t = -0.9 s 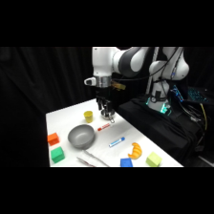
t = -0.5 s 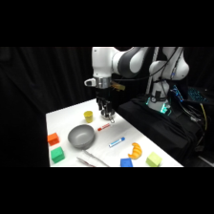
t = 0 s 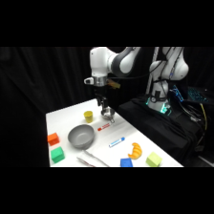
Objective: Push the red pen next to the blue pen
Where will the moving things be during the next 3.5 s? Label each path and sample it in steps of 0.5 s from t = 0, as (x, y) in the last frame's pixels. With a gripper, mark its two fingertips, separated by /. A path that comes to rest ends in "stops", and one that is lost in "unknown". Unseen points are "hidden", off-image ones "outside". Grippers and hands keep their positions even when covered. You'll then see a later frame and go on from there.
red marker pen: (105, 127) (105, 127) (105, 127) (105, 127) (105, 127) (105, 128) (112, 134) (116, 139)
robot gripper: (99, 106)/(104, 111) (98, 109)/(104, 114) (97, 112)/(103, 117) (97, 115)/(102, 120) (96, 119)/(101, 124) (95, 123)/(101, 129) (99, 128)/(107, 136) (105, 134)/(117, 143)

